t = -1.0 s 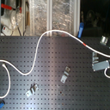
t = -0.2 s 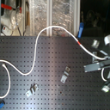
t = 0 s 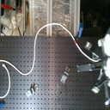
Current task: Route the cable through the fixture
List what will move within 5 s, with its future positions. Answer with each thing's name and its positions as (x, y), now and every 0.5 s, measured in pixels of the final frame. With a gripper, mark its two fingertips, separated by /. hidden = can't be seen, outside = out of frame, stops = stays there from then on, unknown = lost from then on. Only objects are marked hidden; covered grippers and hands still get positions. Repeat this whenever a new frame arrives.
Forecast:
white cable with red mark: (46, 57) (43, 55) (43, 55) (43, 55) (43, 55) (42, 54) (42, 53) (41, 52) (41, 52) (42, 53) (43, 53)
robot's right gripper: (97, 61)/(96, 60) (90, 61)/(90, 60) (92, 61)/(92, 60) (92, 62)/(92, 60) (92, 62)/(92, 61) (91, 60)/(91, 59) (88, 56)/(88, 55) (88, 57)/(88, 56) (88, 56)/(88, 55) (92, 57)/(93, 56) (93, 60)/(94, 58)

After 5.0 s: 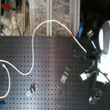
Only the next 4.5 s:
white cable with red mark: (43, 53) (43, 54) (43, 55) (43, 56) (43, 56) (43, 56) (43, 56) (42, 55) stops
robot's right gripper: (93, 60)/(94, 58) (91, 61)/(91, 60) (91, 62)/(91, 61) (90, 64)/(90, 63) (90, 64)/(90, 63) (90, 64)/(90, 63) (90, 63)/(90, 62) (90, 61)/(90, 60) (89, 61)/(89, 60) (86, 62)/(86, 61)

